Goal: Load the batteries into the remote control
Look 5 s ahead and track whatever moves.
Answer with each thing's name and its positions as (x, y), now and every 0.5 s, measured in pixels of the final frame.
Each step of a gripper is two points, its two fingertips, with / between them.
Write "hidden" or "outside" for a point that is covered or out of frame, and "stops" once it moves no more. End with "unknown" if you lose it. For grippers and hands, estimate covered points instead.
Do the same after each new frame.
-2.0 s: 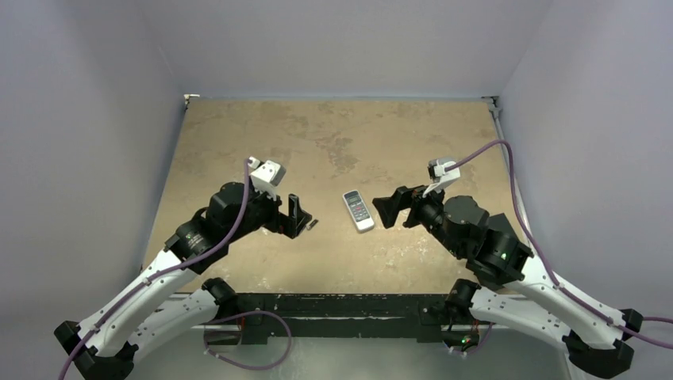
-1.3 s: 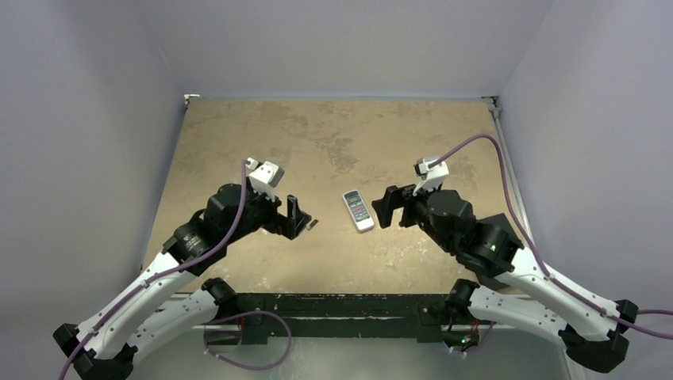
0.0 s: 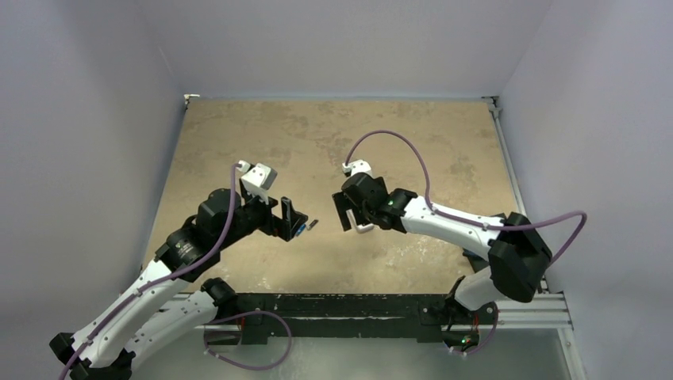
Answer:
white remote control: (359, 211) (359, 211) (359, 211) (359, 211) (357, 212) (352, 216) (340, 228) (329, 245) (322, 253) stops
robot's left gripper: (280, 202)/(306, 216) (280, 202)/(306, 216) (280, 202)/(306, 216) (281, 203)/(307, 217) (282, 203)/(308, 217) (287, 207)/(313, 219) (291, 212)/(314, 215) (303, 231)/(316, 231) (308, 249)/(315, 248) stops
robot's right gripper: (345, 218)/(373, 208) (347, 213)/(374, 205) (346, 218)/(371, 210) (351, 221)/(371, 214) (355, 222)/(371, 217) (356, 230)/(371, 222) (343, 244)/(357, 233) (334, 262)/(346, 246) (331, 270)/(341, 251) stops

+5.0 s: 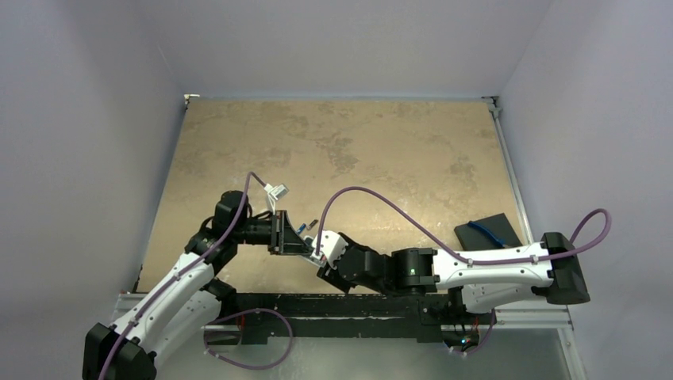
white remote control: (318, 254) (318, 249) (320, 245) (324, 245) (326, 245) (325, 246) (325, 247) (330, 241) (336, 230) (332, 226) (328, 222)
robot's left gripper: (312, 252)/(313, 251) (312, 248)/(313, 247) (312, 243)/(313, 242) (311, 242)/(312, 240) (310, 243)/(311, 241) (309, 245)/(310, 243) (308, 245)/(308, 244) (305, 246)/(308, 238) (304, 237)/(309, 231) (299, 225)/(309, 226) (293, 224)/(305, 231)
robot's right gripper: (328, 273)/(338, 254) (328, 274)/(346, 242) (323, 283)/(341, 248) (327, 272)/(343, 244) (332, 267)/(344, 245) (337, 260)/(343, 250) (340, 255)/(341, 252) (345, 254)/(347, 250) (350, 242)/(354, 238) (345, 230)/(349, 226) (340, 235)/(343, 231)

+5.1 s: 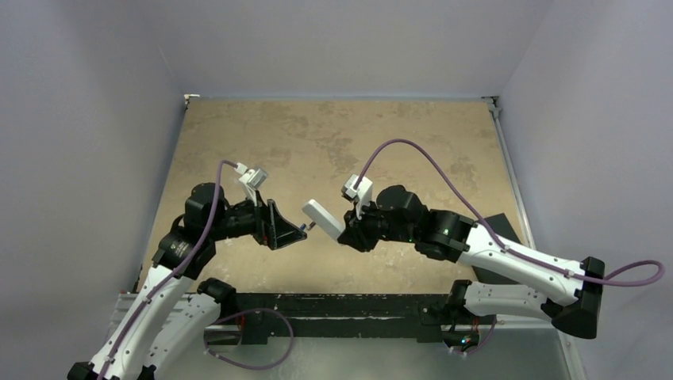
white remote control: (327, 222) (318, 244) (314, 256) (311, 257) (310, 249) (309, 240) (306, 232) (304, 227) stops
small white battery cover: (340, 233) (335, 257) (331, 268) (328, 269) (329, 258) (330, 245) (326, 235) (324, 229) (326, 227) stops
robot's left gripper: (293, 225)/(306, 234) (298, 232)/(305, 244) (302, 242)/(304, 253) (304, 253)/(303, 256) (303, 250)/(303, 252) (300, 238)/(301, 240) (297, 230)/(299, 231) (297, 226)/(298, 227) stops
robot's right gripper: (339, 238)/(342, 234) (335, 259)/(336, 255) (331, 270)/(331, 266) (329, 270)/(329, 266) (330, 268)/(332, 252) (339, 250)/(350, 236) (334, 234)/(345, 229) (326, 229)/(337, 226) (323, 227)/(332, 224) stops

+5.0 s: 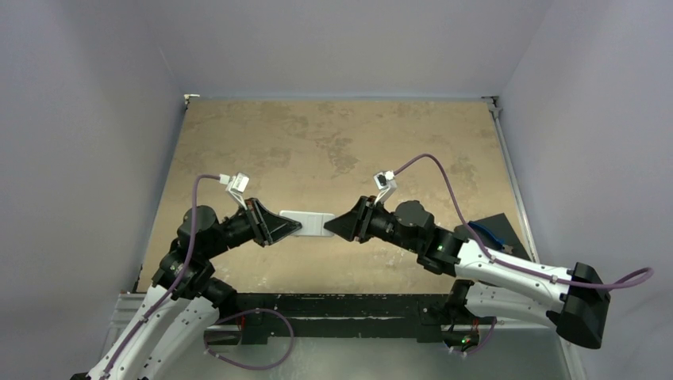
white remote control: (306, 224) (307, 226) (303, 223) (300, 223) (293, 224) (292, 225) (295, 226) stops
small white battery cover: (328, 225) (333, 228) (337, 224) (342, 225) (342, 223) (344, 206) (347, 202) stops
robot's left gripper: (299, 224)/(300, 224) (300, 225)/(301, 225) (297, 222)/(299, 222) (291, 222)/(293, 222) (286, 224)/(289, 224) (286, 226)/(288, 226) (288, 226)/(290, 226) (292, 227)/(294, 227) stops
robot's right gripper: (326, 225)/(331, 224) (334, 229)/(337, 228) (338, 229)/(338, 229) (343, 232)/(343, 232) (341, 228)/(341, 228) (342, 210)/(342, 210) (345, 204)/(345, 204) (347, 201)/(347, 201) (349, 201)/(349, 201) (350, 201)/(352, 202) (353, 201)/(357, 204)

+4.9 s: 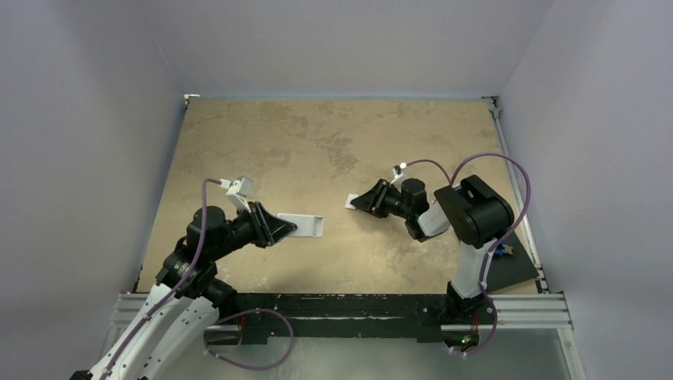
white remote control: (300, 226) (300, 226) (299, 227) (299, 230) (300, 237) (306, 247) (309, 251) (310, 253) (309, 255) stops
robot's left gripper: (293, 225)/(295, 225) (293, 225)/(295, 225) (293, 227)/(295, 227) (292, 229)/(295, 229) (293, 237)/(295, 237) (299, 247)/(301, 246) (302, 251)/(303, 250) (302, 254)/(305, 251) (293, 263)/(303, 255) (289, 263)/(303, 253) (279, 266)/(294, 255)
robot's right gripper: (352, 201)/(356, 204) (354, 201)/(360, 205) (347, 201)/(354, 205) (342, 196)/(349, 201) (349, 192)/(359, 195) (359, 199)/(372, 198) (363, 207)/(377, 205) (363, 211)/(377, 209) (360, 217)/(374, 215) (338, 242)/(353, 235) (326, 258)/(338, 251)

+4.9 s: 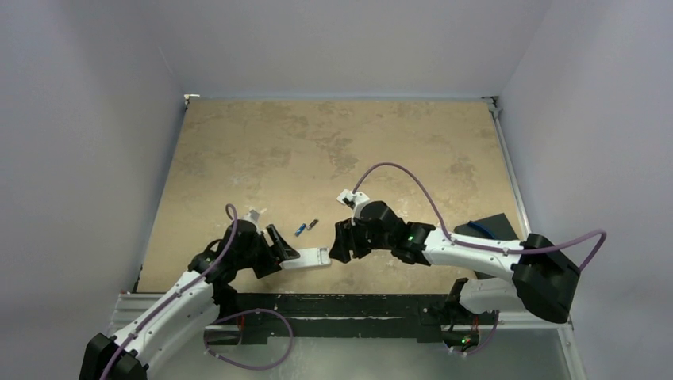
white remote control: (306, 258) (306, 258) (311, 256) (318, 253) (323, 251) stops
robot's left gripper: (283, 266)/(298, 255) (282, 263)/(293, 255) (291, 257)/(298, 252) (299, 266)/(306, 262) (309, 269)/(316, 266) (316, 270)/(324, 267) (310, 257)/(324, 254) (292, 242)/(309, 240) (280, 229)/(298, 230) (276, 222)/(295, 225) (275, 221)/(293, 224)
robot's right gripper: (329, 255)/(343, 248) (322, 269)/(333, 263) (321, 274)/(331, 270) (321, 269)/(333, 266) (328, 256)/(341, 254) (335, 246)/(350, 243) (326, 225)/(344, 220) (316, 221)/(337, 217) (312, 216)/(326, 217) (306, 215)/(320, 218) (308, 220)/(320, 223)

